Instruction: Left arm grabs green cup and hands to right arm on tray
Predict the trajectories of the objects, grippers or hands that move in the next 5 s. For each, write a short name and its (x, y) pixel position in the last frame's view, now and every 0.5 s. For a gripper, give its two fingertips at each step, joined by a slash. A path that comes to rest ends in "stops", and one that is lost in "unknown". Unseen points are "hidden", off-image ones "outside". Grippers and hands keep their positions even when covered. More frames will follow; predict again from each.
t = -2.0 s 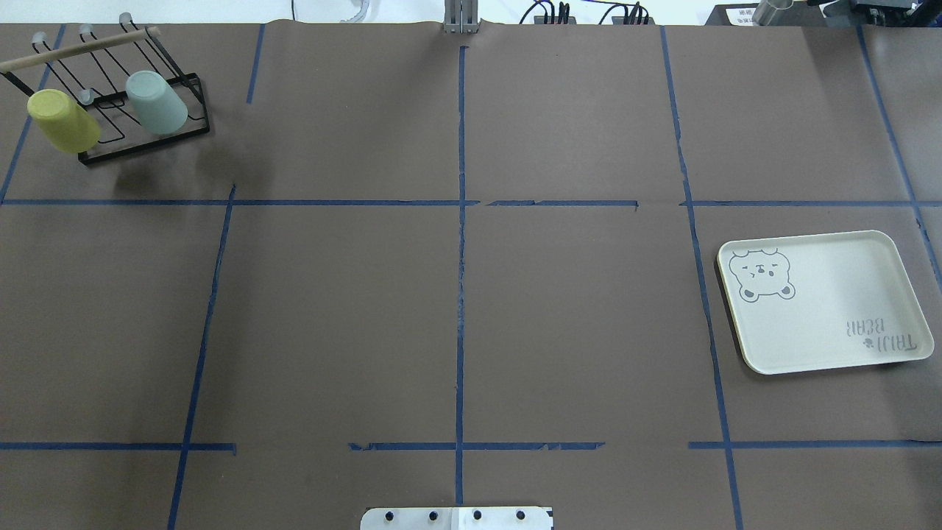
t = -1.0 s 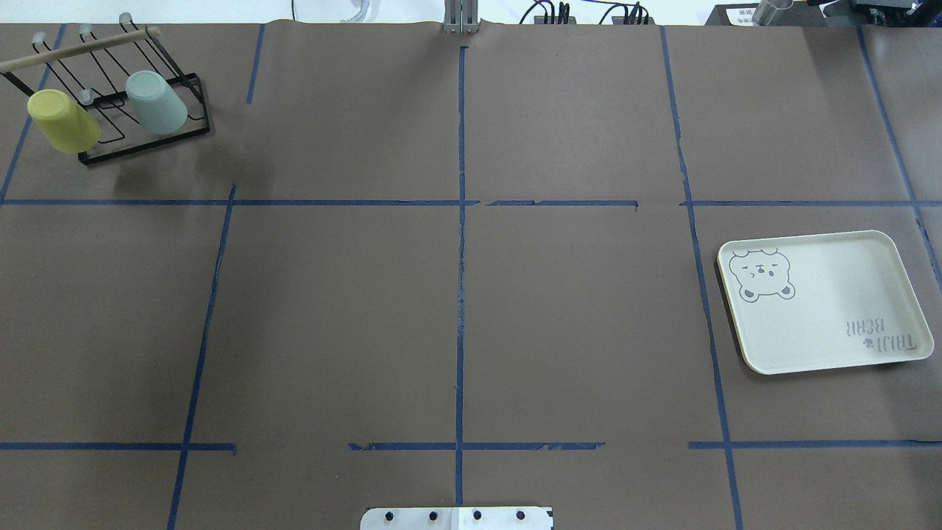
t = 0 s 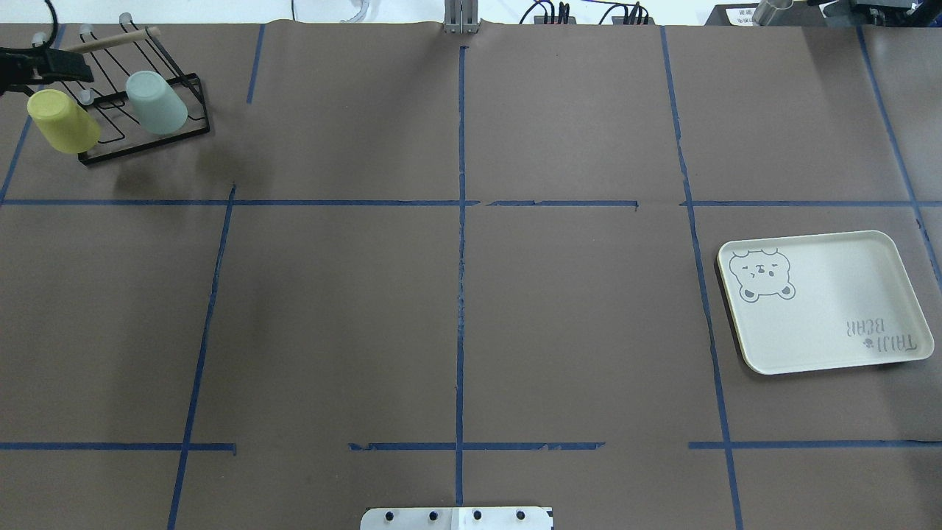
pale green cup: (156, 102) (156, 102) (156, 102) (156, 102) (156, 102) (156, 102) (156, 102) (156, 102) (156, 102) (154, 91) (152, 80)
robot's left gripper: (23, 85)/(85, 76) (90, 83)/(153, 74) (110, 87)/(172, 80) (116, 93)/(176, 88) (125, 95)/(183, 89) (126, 97)/(183, 92) (116, 84)/(174, 79) (115, 78)/(174, 73) (119, 87)/(177, 82) (131, 82)/(176, 78) (131, 64)/(170, 60)

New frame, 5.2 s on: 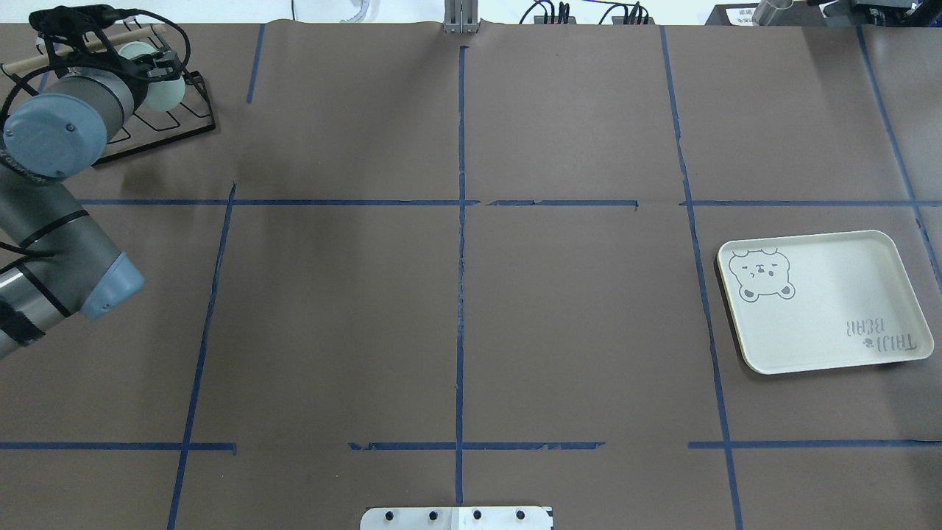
pale green cup: (152, 77) (126, 57) (160, 57) (276, 91) (359, 103) (424, 144) (435, 175) (436, 202) (437, 228) stops
robot's left gripper: (122, 57)/(163, 53) (89, 39)/(132, 32) (128, 44)/(165, 29) (243, 84)/(270, 61) (345, 100)/(361, 66) (408, 140)/(416, 103) (421, 176)/(420, 140) (428, 210)/(423, 176) (427, 218)/(423, 186) stops
robot's right gripper: outside outside outside (901, 197)/outside (758, 169)/(797, 184) (677, 199)/(701, 218) (622, 220)/(631, 247) (592, 270)/(583, 298) (577, 258)/(568, 296) (514, 227)/(517, 272) (477, 214)/(485, 260)

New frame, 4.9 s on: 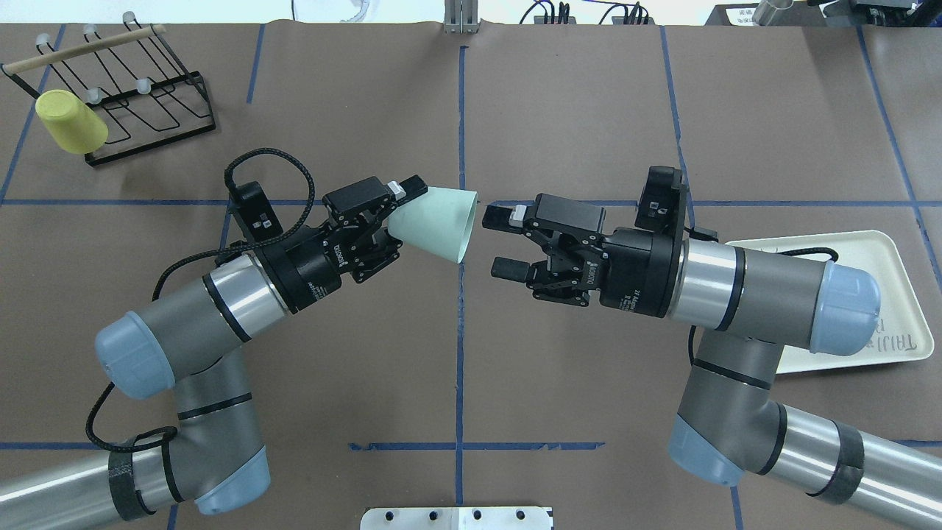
pale green cup: (433, 222) (428, 228) (423, 234) (424, 241) (431, 247) (433, 249) stops
robot's left gripper: (423, 215)/(421, 184) (423, 216)/(420, 185) (413, 224)/(411, 195) (416, 231)/(414, 202) (424, 239)/(421, 209) stops
robot's right gripper: (486, 219)/(493, 265) (459, 203)/(469, 250) (457, 197)/(467, 244) (455, 195)/(465, 243) (452, 194)/(462, 242) (451, 194)/(461, 242) (445, 196)/(454, 238) (439, 203)/(446, 231) (437, 211)/(443, 233) (436, 218)/(440, 233) (435, 222)/(439, 233)

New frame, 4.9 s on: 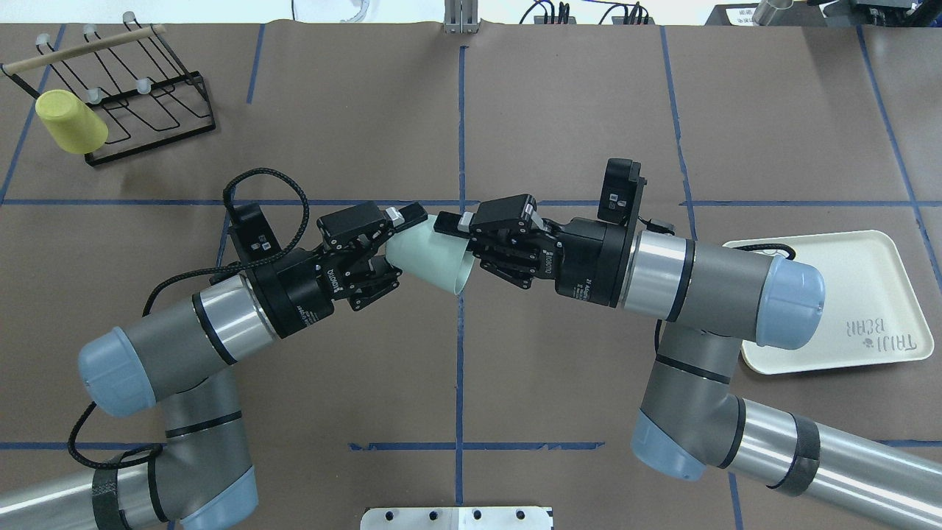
pale green cup: (431, 255) (433, 253) (434, 251) (453, 248) (481, 246) (546, 213) (631, 216) (747, 235) (835, 257) (838, 268) (840, 274)
robot's left gripper: (426, 244)/(422, 212) (424, 248)/(420, 211) (422, 260)/(418, 216) (407, 231)/(401, 184) (366, 163)/(362, 113) (288, 123)/(316, 83) (105, 110)/(162, 103) outside outside stops
robot's right gripper: (436, 221)/(439, 233) (435, 227)/(436, 230) (434, 229)/(435, 231) (443, 231)/(443, 232) (481, 229)/(481, 231) (532, 185)/(534, 186) (600, 205)/(602, 206) (734, 230)/(736, 230) (812, 257)/(814, 257) (813, 270)/(815, 269) (817, 281)/(819, 280)

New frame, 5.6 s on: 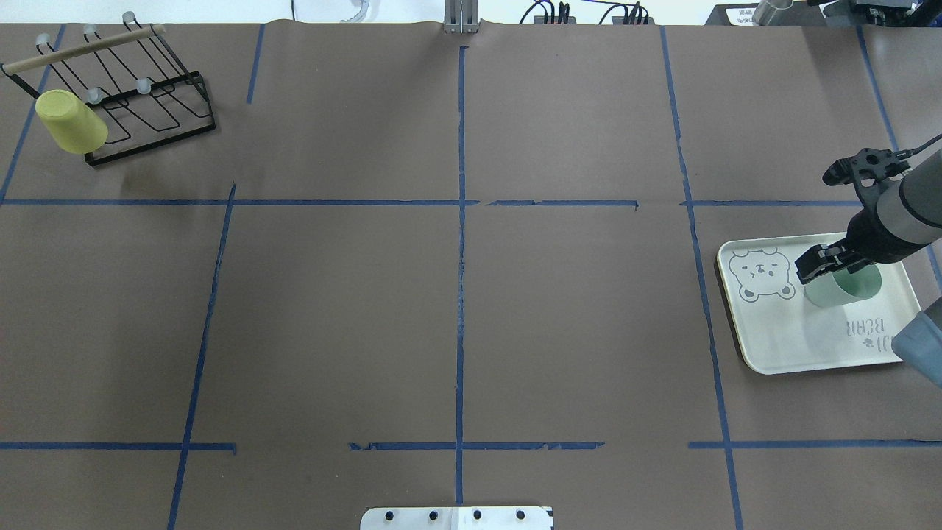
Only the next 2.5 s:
robot's right gripper: (802, 277)/(842, 268) (893, 262)/outside outside outside stops

